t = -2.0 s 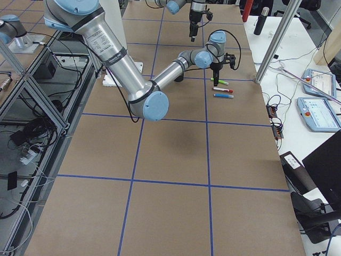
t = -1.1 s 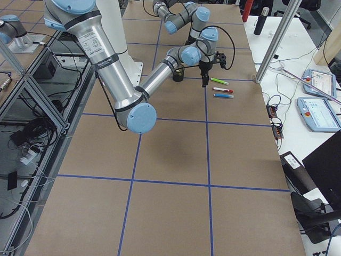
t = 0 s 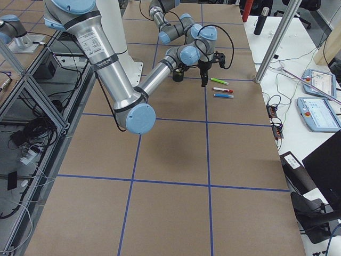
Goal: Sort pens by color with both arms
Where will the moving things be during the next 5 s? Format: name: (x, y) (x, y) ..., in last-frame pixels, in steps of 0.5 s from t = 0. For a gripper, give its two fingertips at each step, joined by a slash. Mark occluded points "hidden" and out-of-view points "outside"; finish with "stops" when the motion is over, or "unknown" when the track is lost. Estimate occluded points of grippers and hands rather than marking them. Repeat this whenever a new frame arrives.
robot's left gripper: (179, 68)/(181, 73) (178, 70)/(179, 72) (178, 70)/(179, 72) (177, 68)/(178, 72) (177, 68)/(178, 72) (176, 69)/(177, 72) (176, 69)/(176, 72) (173, 63)/(173, 65) (174, 55)/(174, 57) (182, 41)/(183, 43) (197, 36)/(197, 37)

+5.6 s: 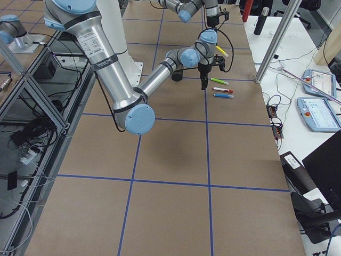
yellow marker pen: (221, 51) (232, 58) (230, 65) (225, 71) hidden hidden hidden (223, 72) stops
robot's left gripper: (216, 45)/(216, 46) (227, 53)/(227, 54) (222, 65)/(222, 66) (218, 71)/(217, 72) (218, 66)/(217, 71) (217, 50)/(215, 57) (211, 26)/(208, 31) (211, 3)/(207, 8) outside outside outside
robot's right gripper: (202, 79)/(203, 90) (202, 80)/(203, 91) (202, 81)/(203, 92) (202, 81)/(203, 91) (206, 82)/(208, 93) (214, 93)/(218, 105) (219, 121)/(226, 136) (209, 154)/(215, 173) (202, 164)/(207, 183) (203, 162)/(207, 182) (206, 160)/(208, 179)

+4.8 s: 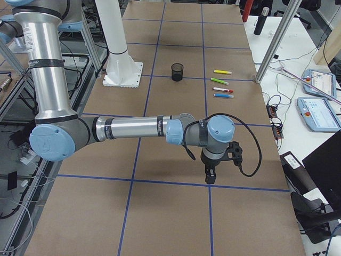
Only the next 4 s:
robot's right gripper: (205, 161)/(207, 180) (207, 157)/(208, 176) (208, 155)/(209, 174) (208, 153)/(210, 172) (208, 149)/(211, 168) (208, 147)/(211, 166) stops

